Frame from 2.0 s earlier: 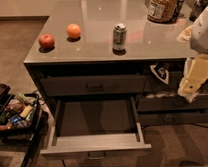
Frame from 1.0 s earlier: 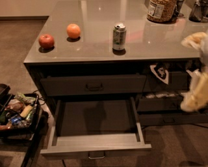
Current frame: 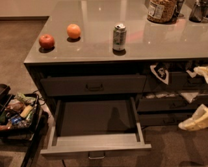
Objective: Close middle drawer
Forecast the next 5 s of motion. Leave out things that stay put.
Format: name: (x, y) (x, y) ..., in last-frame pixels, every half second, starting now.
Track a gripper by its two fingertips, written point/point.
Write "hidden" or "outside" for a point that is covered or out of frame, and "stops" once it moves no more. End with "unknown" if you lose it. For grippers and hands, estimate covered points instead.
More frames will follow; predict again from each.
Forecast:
robot gripper: (195, 69)/(180, 126) (190, 70)/(179, 126) (178, 72)/(180, 128) (172, 81)/(177, 133) (167, 91)/(173, 142) (163, 102)/(169, 153) (159, 113)/(165, 163) (155, 117)/(159, 165) (150, 121)/(153, 166) (143, 131)/(148, 166) (136, 140)/(138, 166)

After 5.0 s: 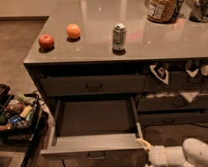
robot gripper: (136, 140)/(138, 166) (134, 143)/(134, 166) (131, 148)/(131, 166) (128, 154)/(128, 166) (127, 157)/(127, 163) (126, 158)/(127, 160) (126, 156)/(126, 158) (124, 155)/(125, 157) (123, 154)/(123, 156) (121, 154)/(121, 156) (120, 153)/(120, 155)

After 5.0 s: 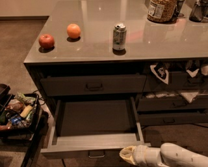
gray drawer with metal handle: (96, 127) (96, 123) (96, 121) (96, 118) (96, 115) (96, 111) (96, 108) (96, 107) (96, 105) (96, 103) (96, 101)
robot gripper: (120, 153)/(120, 155) (119, 148)/(120, 150) (119, 144)/(120, 146) (119, 139)/(119, 140) (117, 135)/(118, 137) (115, 129)/(116, 131) (114, 125)/(114, 127) (115, 121)/(115, 123) (115, 117)/(116, 119) (114, 114)/(114, 115) (113, 112)/(113, 113)

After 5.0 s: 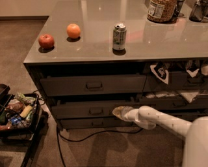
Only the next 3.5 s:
robot gripper: (113, 112)/(113, 113) (111, 111)/(112, 113) (110, 111)/(110, 112) (109, 110)/(109, 112) (108, 112)/(108, 113) (110, 119)/(110, 121) (110, 132)/(111, 134) (116, 140)/(116, 142)

